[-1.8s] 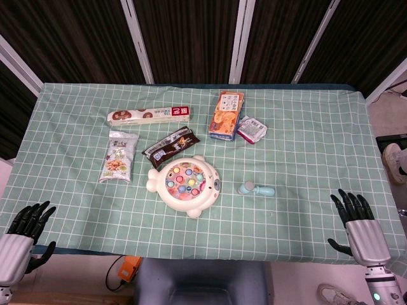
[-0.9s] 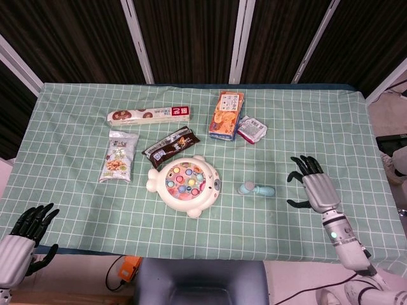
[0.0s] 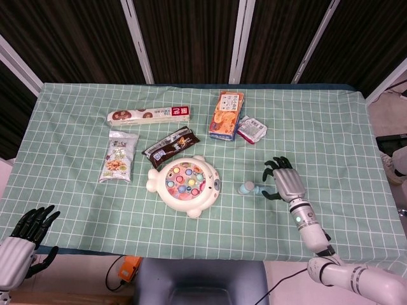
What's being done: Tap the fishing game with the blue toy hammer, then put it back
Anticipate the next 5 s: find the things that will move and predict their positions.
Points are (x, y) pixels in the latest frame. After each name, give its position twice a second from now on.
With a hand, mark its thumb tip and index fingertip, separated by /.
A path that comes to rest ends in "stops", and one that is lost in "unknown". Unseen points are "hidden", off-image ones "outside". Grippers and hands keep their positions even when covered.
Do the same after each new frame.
blue toy hammer: (256, 189) (256, 189) (256, 189) (256, 189) (256, 189) (256, 189) (256, 188) (256, 187) (256, 186) (254, 184) (232, 179)
right robot hand: (263, 191)/(264, 181) (254, 192)/(254, 184) (253, 191)/(254, 185) (253, 191)/(254, 185) (252, 191)/(254, 185) (252, 191)/(254, 185) (252, 190)/(256, 185) (252, 190)/(256, 184) (252, 189)/(256, 184) (251, 187)/(254, 182) (230, 182)/(230, 177)

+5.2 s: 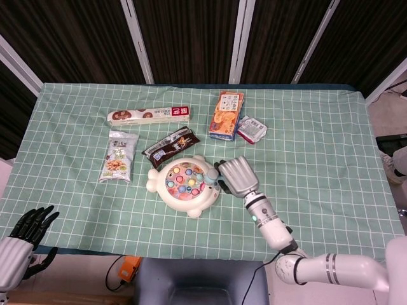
blue toy hammer: (222, 177) (197, 176) (197, 180) (197, 181) (198, 176) (204, 175) (211, 168) (212, 170) (222, 170) (244, 177) (259, 184)
right robot hand: (219, 180)/(219, 174) (193, 182)/(192, 174) (190, 186)/(188, 177) (189, 187)/(188, 178) (191, 182)/(190, 173) (196, 182)/(194, 173) (203, 175)/(202, 165) (205, 177)/(204, 167) (216, 176)/(215, 167) (241, 181)/(241, 173) (256, 188)/(255, 180)

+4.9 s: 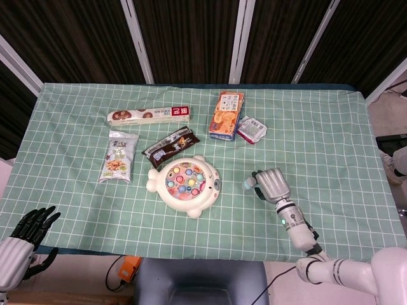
blue toy hammer: (260, 183) (258, 186) (260, 188) (262, 187) (265, 189) stops

